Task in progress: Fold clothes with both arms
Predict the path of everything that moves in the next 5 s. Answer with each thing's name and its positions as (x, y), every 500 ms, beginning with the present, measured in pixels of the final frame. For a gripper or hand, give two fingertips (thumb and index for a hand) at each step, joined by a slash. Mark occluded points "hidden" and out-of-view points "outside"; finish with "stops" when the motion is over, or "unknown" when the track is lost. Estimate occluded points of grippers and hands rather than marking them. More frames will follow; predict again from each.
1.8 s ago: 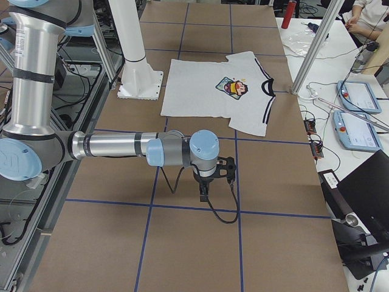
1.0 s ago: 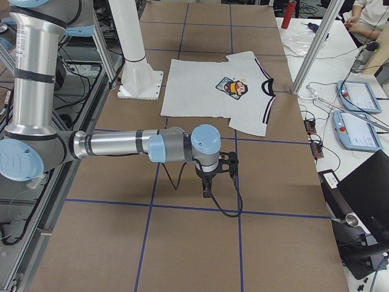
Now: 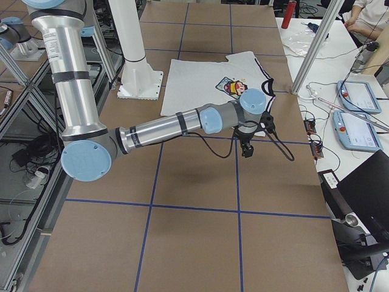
robot's right gripper: (236, 138)/(243, 155) (255, 121)/(264, 136) (263, 120)/(269, 133) (261, 124)/(267, 136) (259, 129)/(265, 140) (260, 131)/(264, 139) (262, 132)/(263, 134) (264, 126)/(264, 126) (263, 103)/(263, 104) (258, 92)/(258, 92) (258, 94)/(258, 94)

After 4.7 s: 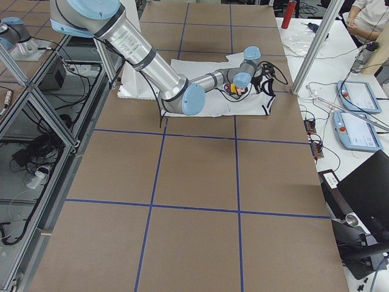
robot's left gripper: outside/(235, 0) outside/(235, 0) outside/(240, 0) (248, 10)/(248, 14) (250, 33)/(251, 37) (249, 46)/(250, 50) (248, 48)/(250, 53) stops
robot's right gripper: (258, 93)/(258, 93) (257, 93)/(258, 95) (256, 84)/(259, 93) (249, 77)/(253, 89) (244, 76)/(247, 88) (239, 75)/(241, 87) stops

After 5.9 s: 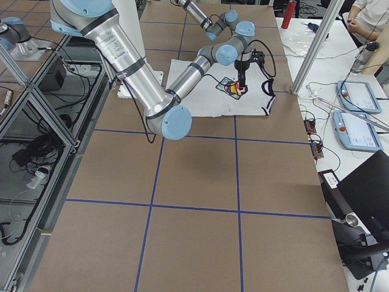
robot's left gripper: (250, 53)/(250, 53) (251, 52)/(251, 52) (254, 58)/(254, 58) (251, 69)/(251, 69) (252, 73)/(252, 73) (253, 72)/(253, 73) (248, 67)/(251, 71) (231, 52)/(233, 57) (214, 42)/(214, 46) (200, 47)/(202, 51) (195, 48)/(196, 52)
robot's right gripper: (239, 78)/(241, 90) (240, 78)/(241, 90) (240, 79)/(242, 91) (240, 81)/(242, 93) (241, 81)/(242, 93) (241, 81)/(242, 93) (240, 82)/(240, 94) (219, 87)/(219, 99) (195, 99)/(194, 111) (176, 104)/(174, 116) (167, 104)/(165, 116)

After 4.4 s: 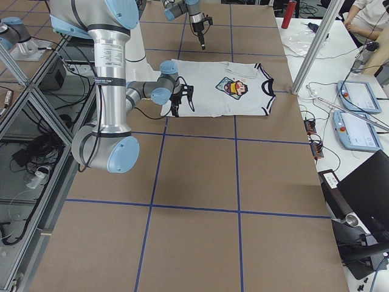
robot's left gripper: (202, 46)/(203, 50) (195, 48)/(197, 52) (194, 48)/(196, 51) (194, 48)/(196, 51) (194, 47)/(196, 51) (194, 47)/(196, 51) (194, 47)/(196, 51) (192, 48)/(194, 52) (178, 53)/(180, 58) (172, 55)/(174, 60) (172, 56)/(174, 62)
robot's right gripper: (180, 104)/(177, 116) (168, 104)/(166, 116) (166, 106)/(164, 117) (166, 108)/(164, 117) (166, 109)/(165, 117) (166, 110)/(165, 118) (165, 113)/(165, 114) (166, 111)/(166, 112) (167, 108)/(167, 108) stops

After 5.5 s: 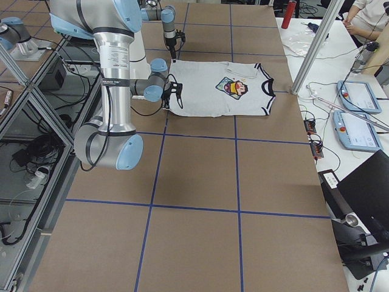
white printed T-shirt: (218, 89) (218, 88) (218, 88) (218, 88) (219, 88) (212, 87) (205, 86) (202, 86) (208, 88) (213, 88) (217, 89)
robot's left gripper: (173, 57)/(174, 63) (173, 58)/(174, 64) (173, 60)/(174, 63) (174, 61)/(174, 62) (174, 60)/(174, 60) (171, 55)/(171, 56) (159, 49)/(159, 49) (157, 47)/(157, 47) (173, 45)/(173, 45) (189, 48)/(189, 48) (204, 46)/(204, 46)
robot's right gripper: (168, 108)/(168, 108) (168, 108)/(168, 108) (169, 108)/(169, 108) (169, 108)/(169, 108) (171, 108)/(171, 108) (165, 104)/(165, 105) (150, 97)/(150, 98) (151, 94)/(150, 95) (175, 87)/(175, 88) (197, 88)/(197, 88) (212, 87)/(212, 87)

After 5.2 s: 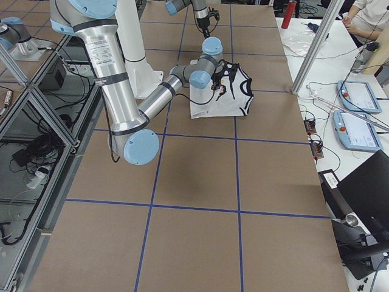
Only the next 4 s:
human hand on the left: (344, 20)/(343, 24) (351, 15)/(352, 20) (357, 11)/(360, 15) (359, 10)/(363, 14) stops
human hand on the right: (349, 24)/(345, 26) (355, 18)/(350, 20) (362, 12)/(356, 13) (364, 10)/(358, 11) stops
robot's left gripper: (208, 45)/(209, 45) (218, 47)/(218, 47) (226, 49)/(226, 49) (231, 52)/(231, 53) (235, 56)/(235, 57) (235, 56)/(235, 57) (232, 50)/(235, 55) (228, 44)/(232, 49) (228, 43)/(231, 48)
robot's right gripper: (219, 87)/(219, 88) (233, 93)/(233, 93) (238, 96)/(238, 96) (242, 96)/(242, 97) (243, 99)/(243, 100) (244, 99)/(244, 101) (242, 94)/(239, 105) (220, 99)/(216, 112) (208, 105)/(205, 117)

